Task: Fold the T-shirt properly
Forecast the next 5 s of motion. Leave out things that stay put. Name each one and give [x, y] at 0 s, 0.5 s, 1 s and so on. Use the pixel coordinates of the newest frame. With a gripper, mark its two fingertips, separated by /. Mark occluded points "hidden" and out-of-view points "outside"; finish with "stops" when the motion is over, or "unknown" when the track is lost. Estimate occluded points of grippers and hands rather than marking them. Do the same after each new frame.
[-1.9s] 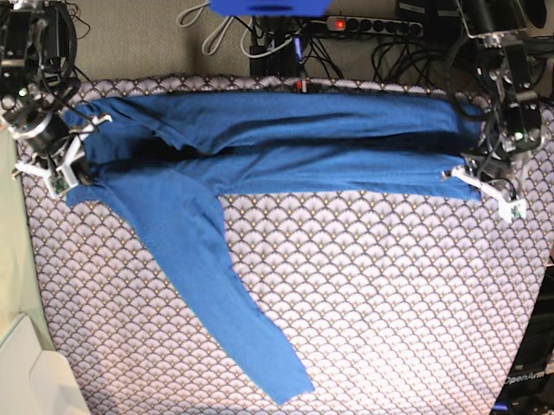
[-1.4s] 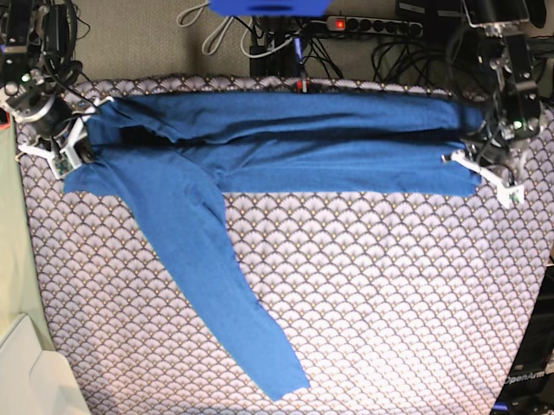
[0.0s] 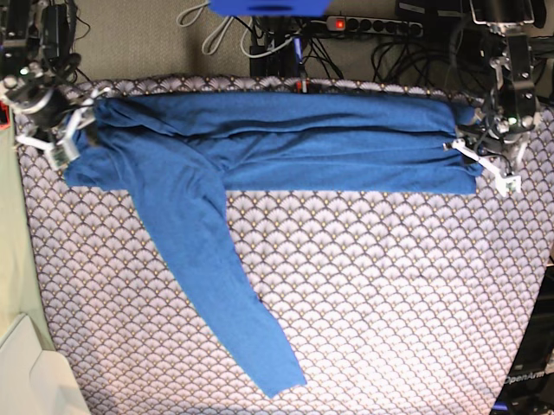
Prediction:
blue long-sleeved T-shirt: [255, 179] [255, 179] [255, 179] [255, 179] [255, 179] [255, 179] [258, 176] [264, 171] stops
robot's right gripper: [90, 147]/[71, 157] [132, 248]/[112, 258] [175, 297]/[157, 301] [186, 291]/[167, 294] [188, 283]/[170, 286] [182, 278]/[179, 279] [201, 279]/[200, 280] [253, 229]/[251, 230] [255, 223]/[249, 227] [252, 230]/[234, 241] [249, 220]/[231, 230]

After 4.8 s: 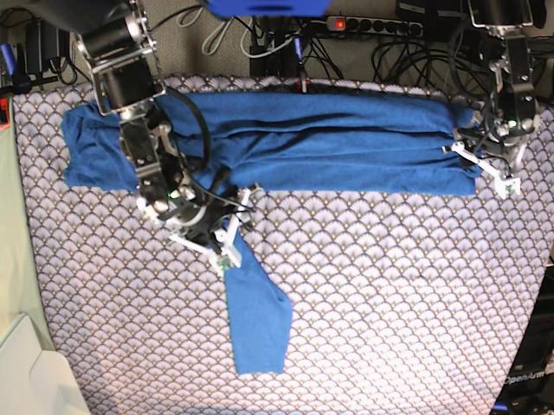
blue long-sleeved T-shirt: [266, 169] [266, 169] [267, 166] [268, 161] [270, 155] stops
robot's left gripper: [479, 153]/[457, 157] [479, 154]/[457, 157] [477, 153]/[455, 157] [477, 153]/[455, 158] [477, 153]/[455, 157] [478, 153]/[456, 158] [478, 154]/[456, 158] [473, 163]/[449, 166] [464, 197]/[440, 201] [299, 287]/[272, 283] [265, 271]/[242, 262]
robot's right gripper: [249, 224]/[231, 234] [242, 224]/[229, 231] [245, 225]/[244, 226] [285, 176]/[284, 177] [315, 140]/[314, 141] [324, 125]/[323, 126] [342, 94]/[326, 115] [227, 180]/[205, 196] [171, 200]/[148, 213] [137, 208]/[114, 219] [76, 187]/[53, 195]

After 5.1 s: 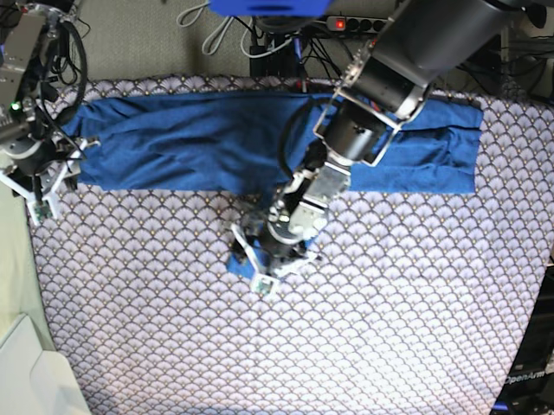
robot's left gripper: [261, 271]/[237, 261] [233, 267]/[209, 258] [238, 261]/[215, 252] [229, 256]/[229, 256] [227, 264]/[227, 264] [301, 269]/[301, 269] [396, 218]/[395, 218] [450, 168]/[449, 168] [473, 155]/[473, 155] [481, 153]/[481, 153] [489, 143]/[488, 143]
robot's right gripper: [75, 187]/[52, 194] [76, 186]/[53, 193] [76, 186]/[53, 193] [75, 186]/[53, 193] [76, 186]/[53, 193] [76, 189]/[54, 197] [90, 187]/[67, 194] [98, 186]/[75, 194] stops

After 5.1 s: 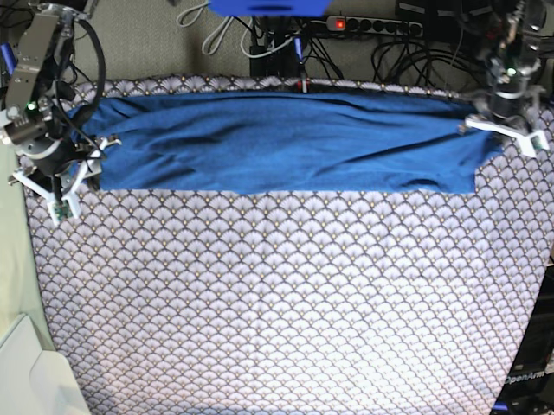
robot's left gripper: [498, 145]/[498, 145] [471, 144]/[470, 144] [472, 137]/[456, 143] [470, 134]/[444, 144] [493, 143]/[468, 155] [485, 151]/[460, 161] [470, 162]/[443, 169] [472, 157]/[445, 163] [473, 154]/[445, 160] [479, 150]/[452, 154] [467, 151]/[460, 152]

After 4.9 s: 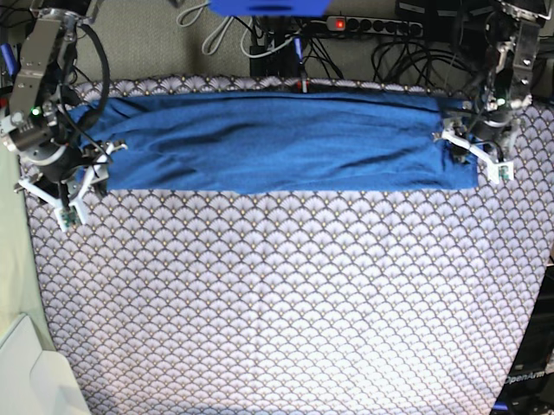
blue long-sleeved T-shirt: [273, 143] [273, 142] [273, 142] [273, 142] [273, 142] [272, 142] [265, 141] [259, 141] [247, 141] [231, 141] [216, 142]
robot's left gripper: [473, 150]/[456, 153] [466, 152]/[461, 153] [464, 151]/[460, 152] [490, 145]/[454, 152] [482, 143]/[451, 150] [460, 147]/[455, 148] [454, 147]/[449, 148] [437, 158]/[431, 159] [342, 171]/[336, 171] [269, 173]/[262, 172] [240, 174]/[234, 172]
robot's right gripper: [104, 193]/[81, 201] [104, 193]/[81, 201] [104, 193]/[81, 201] [104, 193]/[81, 201] [104, 192]/[81, 201] [104, 193]/[81, 201] [104, 193]/[81, 201] [103, 194]/[81, 202] [100, 194]/[77, 203] [84, 207]/[61, 216] [84, 208]/[61, 217]

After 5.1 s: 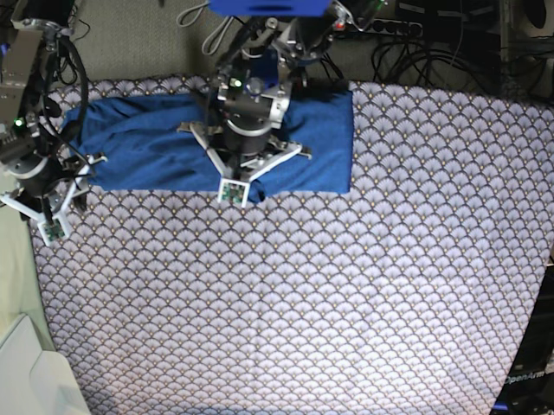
robot's left gripper: [238, 172]/[232, 170] [233, 168]/[227, 166] [223, 150]/[200, 141] [248, 184]/[222, 177] [315, 155]/[290, 150] [423, 156]/[400, 157] [426, 148]/[403, 147] [252, 152]/[252, 152] [210, 154]/[210, 154] [351, 173]/[351, 173] [467, 170]/[467, 170]
robot's right gripper: [84, 208]/[61, 217] [84, 208]/[61, 217] [84, 206]/[61, 215] [86, 204]/[64, 213] [86, 194]/[64, 203] [95, 176]/[73, 186] [162, 180]/[140, 192] [70, 193]/[48, 200] [39, 182]/[17, 186] [84, 178]/[61, 184] [86, 162]/[65, 165]

